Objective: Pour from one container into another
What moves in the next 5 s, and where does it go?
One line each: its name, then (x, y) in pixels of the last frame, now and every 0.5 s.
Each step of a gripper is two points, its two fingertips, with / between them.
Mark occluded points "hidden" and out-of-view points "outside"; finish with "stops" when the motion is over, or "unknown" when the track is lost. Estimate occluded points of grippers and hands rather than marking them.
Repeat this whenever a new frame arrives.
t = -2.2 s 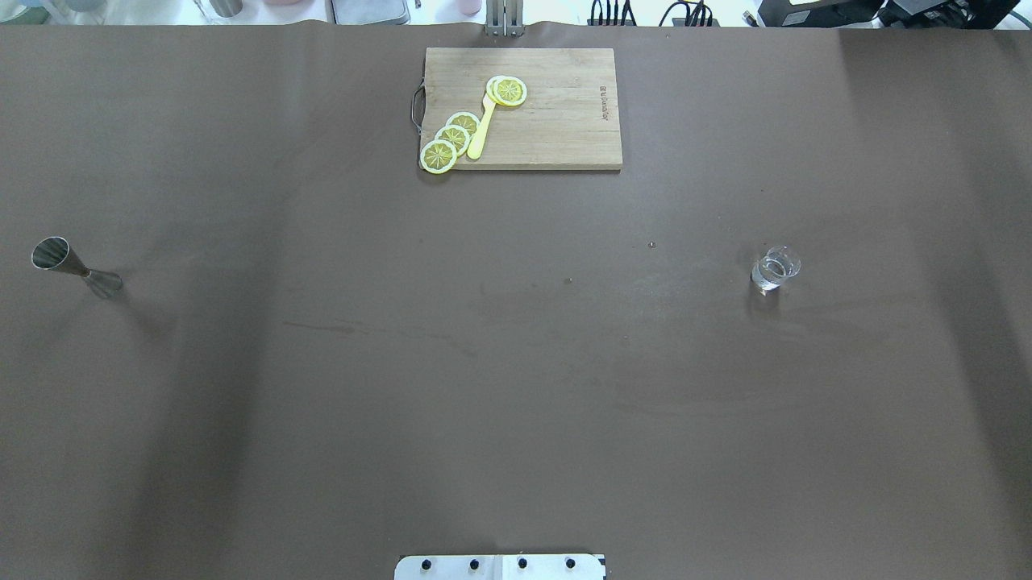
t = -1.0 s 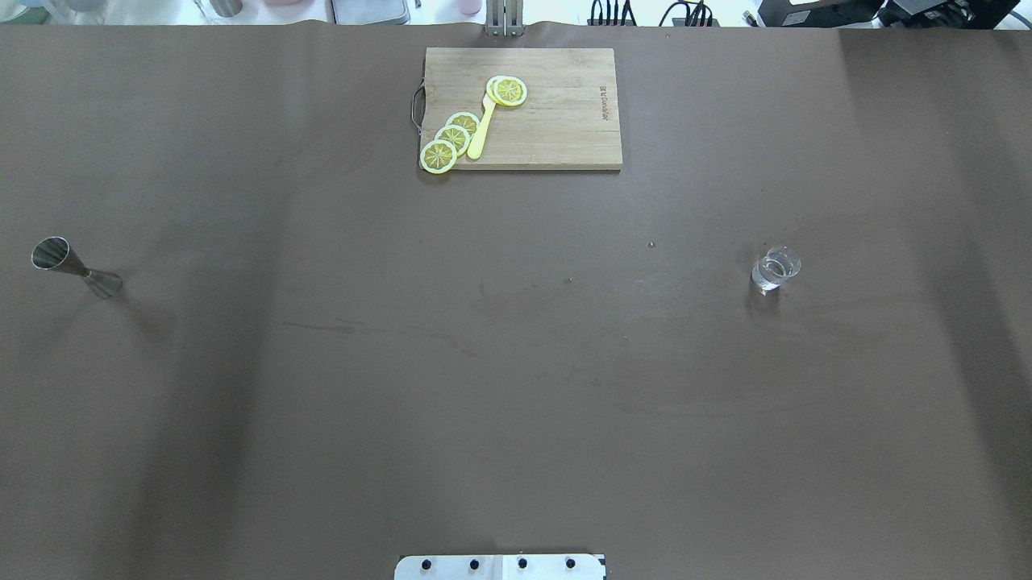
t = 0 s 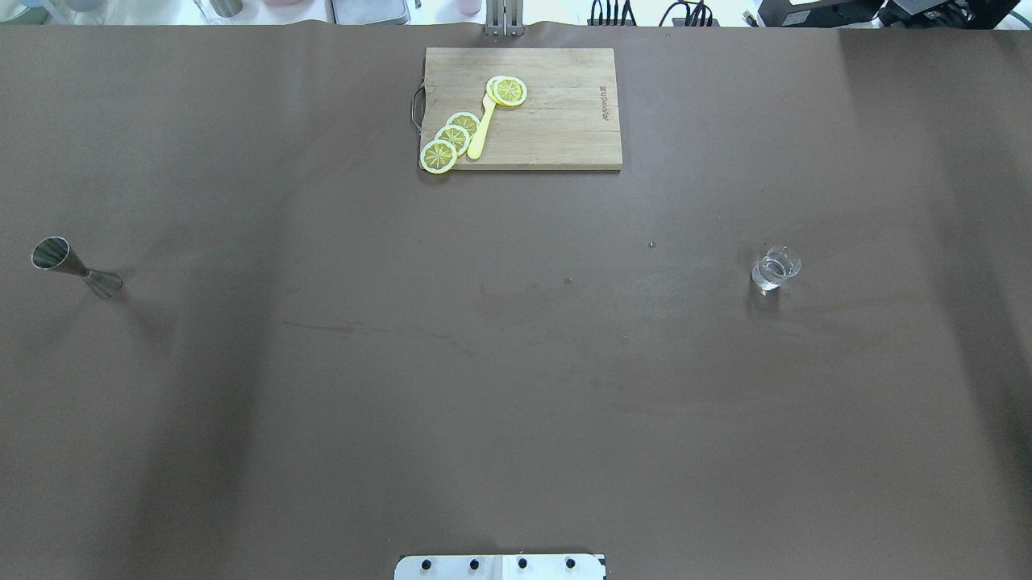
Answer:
robot's right gripper: outside outside outside (1030, 250)/outside (997, 274)/(1009, 221) (983, 305)/(987, 253) (943, 317)/(940, 264) (879, 298)/(876, 243) (830, 287)/(828, 233) (805, 288)/(803, 236) (794, 297)/(792, 245)

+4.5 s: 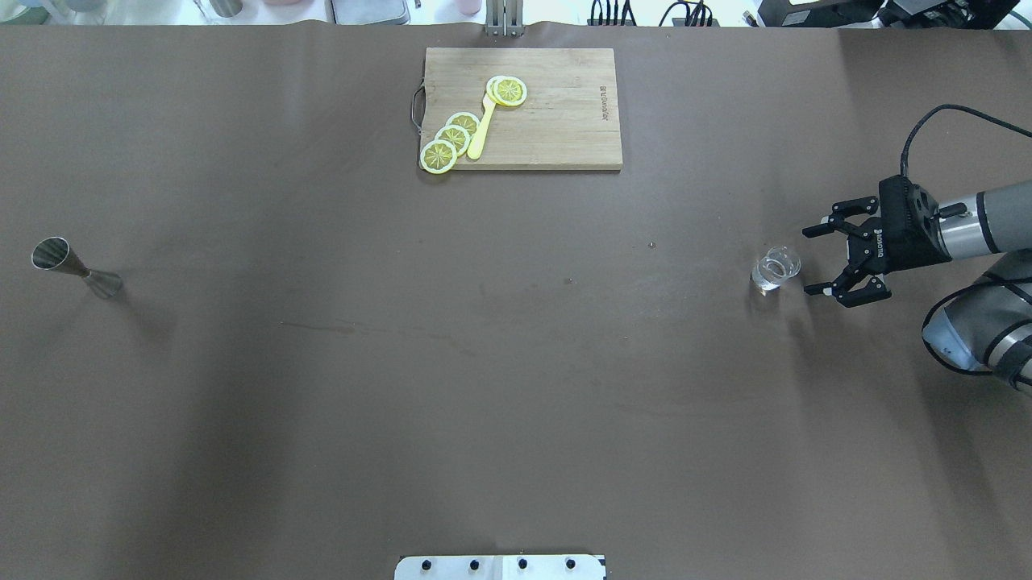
robot's left gripper: outside outside outside outside/(10, 263) outside/(11, 290) outside/(34, 285) outside/(67, 275) outside/(48, 276) outside/(59, 270) (31, 284)/(92, 280) (32, 285)/(93, 280)
robot's right gripper: (804, 289)/(802, 236) (793, 297)/(791, 246) (781, 298)/(780, 247) (774, 296)/(772, 245) (770, 292)/(768, 251) (768, 291)/(767, 252) (767, 290)/(766, 252) (764, 289)/(763, 253) (762, 286)/(761, 258) stops

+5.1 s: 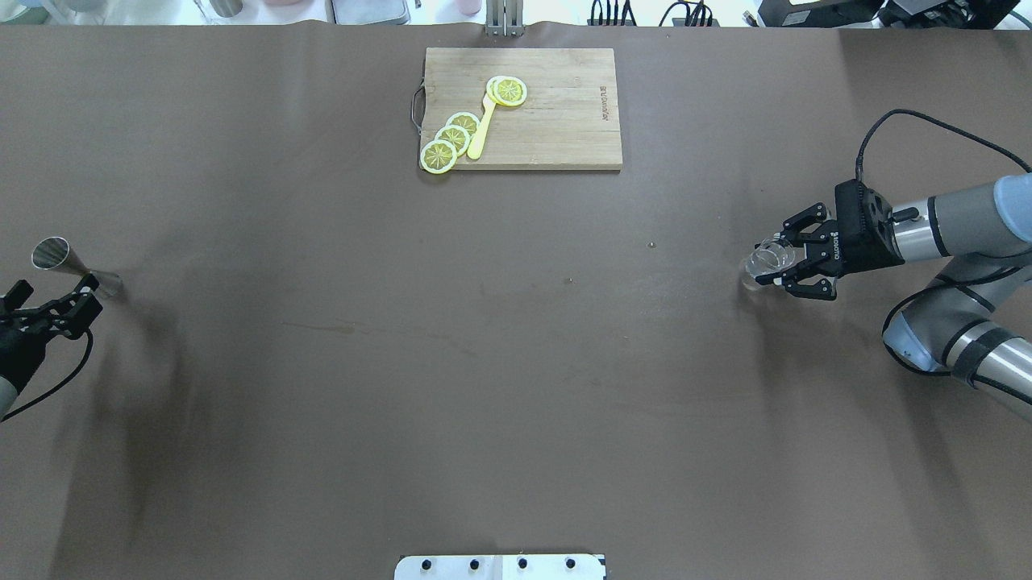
steel jigger: (77, 267) (77, 267) (77, 267) (77, 267) (77, 267) (71, 259) (64, 250) (83, 220) (142, 157) (246, 137) (358, 133)
small clear glass measuring cup: (769, 261) (754, 239) (746, 217) (750, 207) (757, 199) (748, 194) (736, 190) (722, 188) (706, 190) (696, 197) (691, 205)
robot's left gripper: (32, 283)/(94, 278) (47, 277)/(108, 272) (53, 277)/(113, 272) (52, 271)/(107, 266) (66, 267)/(113, 263) (66, 261)/(108, 256) (75, 253)/(95, 251) (67, 223)/(82, 222) (137, 158)/(152, 161) (254, 116)/(267, 122) (373, 133)/(384, 141)
robot's right gripper: (755, 279)/(755, 252) (740, 262)/(740, 233) (725, 237)/(726, 208) (735, 222)/(737, 192) (738, 219)/(739, 190) (733, 223)/(734, 192) (723, 215)/(724, 184) (696, 214)/(698, 182) (684, 213)/(687, 181) (675, 218)/(678, 185) (672, 230)/(675, 197)

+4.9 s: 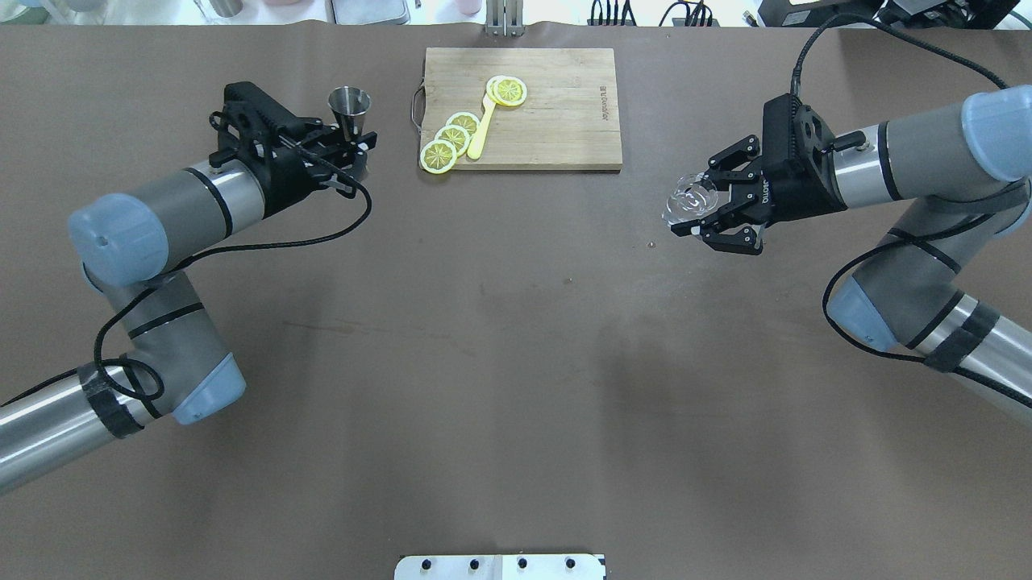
steel jigger: (353, 130) (399, 151) (435, 182) (470, 215) (519, 223) (555, 259) (571, 290) (574, 297) (572, 291) stops
small clear glass measuring cup: (690, 205) (695, 208) (701, 212) (708, 216) (700, 218) (704, 211) (714, 214) (708, 225) (693, 253) (681, 269) (666, 268)
robot's left gripper: (362, 130)/(373, 138) (429, 169)/(438, 179) (453, 203)/(462, 214) (482, 217)/(490, 228) (536, 222)/(545, 233) (569, 258)/(577, 271) (587, 297)/(594, 311) (587, 295)/(594, 309) (584, 288)/(591, 301) stops
robot's right gripper: (672, 229)/(675, 196) (680, 238)/(683, 205) (689, 242)/(693, 211) (690, 242)/(693, 210) (677, 246)/(681, 214) (685, 239)/(688, 207) (699, 235)/(704, 203) (683, 257)/(688, 222) (673, 285)/(678, 246) (672, 302)/(676, 264) (655, 300)/(659, 262)

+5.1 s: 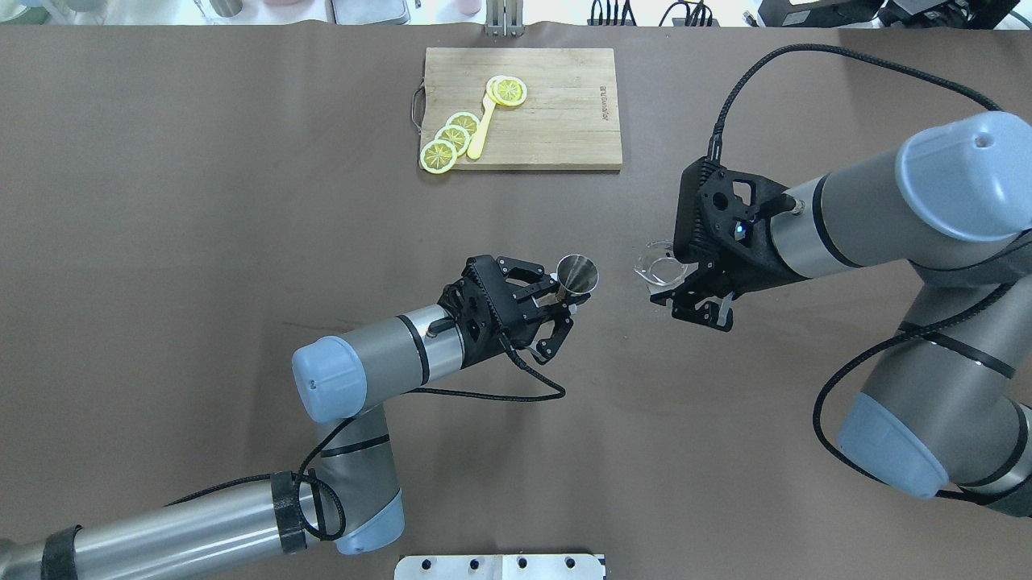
small clear glass measuring cup: (663, 267) (642, 259) (636, 254) (632, 250) (629, 247) (626, 245) (626, 257) (621, 257) (617, 255) stops
robot's right gripper: (651, 299)/(656, 260) (634, 290)/(639, 252) (628, 286)/(633, 249) (625, 283)/(631, 245) (624, 280)/(631, 242) (623, 280)/(630, 242) (625, 293)/(632, 253) (639, 303)/(645, 263) (640, 298)/(645, 259) (631, 284)/(636, 245) (640, 281)/(644, 240)

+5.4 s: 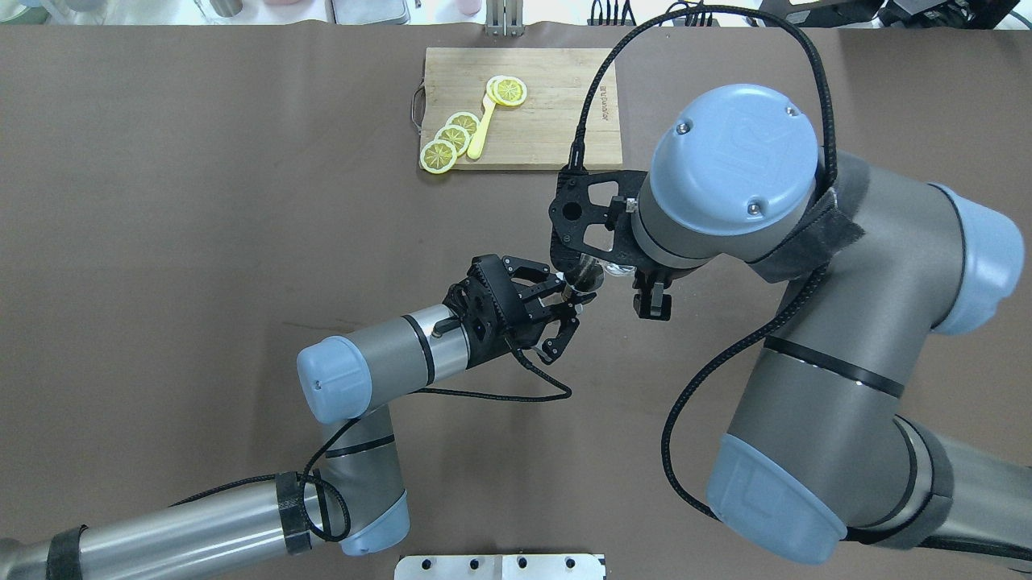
steel jigger: (576, 287) (575, 286) (571, 283) (531, 250) (489, 218) (424, 195) (346, 169) (274, 139) (229, 127) (198, 126) (171, 126)
small clear glass measuring cup: (611, 256) (617, 250) (625, 244) (658, 235) (692, 223) (732, 201) (778, 186) (851, 210) (896, 232) (912, 241) (926, 248)
robot's left gripper: (588, 281)/(595, 295) (588, 282)/(595, 295) (585, 279)/(593, 293) (577, 263)/(585, 277) (507, 209)/(515, 224) (428, 175)/(437, 189) (327, 146)/(337, 158) (265, 121)/(277, 133) (248, 99)/(260, 109) (199, 97)/(213, 103) (173, 136)/(187, 138)
robot's right gripper: (640, 286)/(643, 245) (639, 280)/(643, 237) (629, 286)/(633, 241) (647, 277)/(651, 233) (685, 259)/(687, 218) (724, 229)/(726, 192) (780, 211)/(780, 178) (851, 241)/(848, 209) (890, 272)/(887, 240) (903, 269)/(905, 236) (887, 280)/(890, 247)

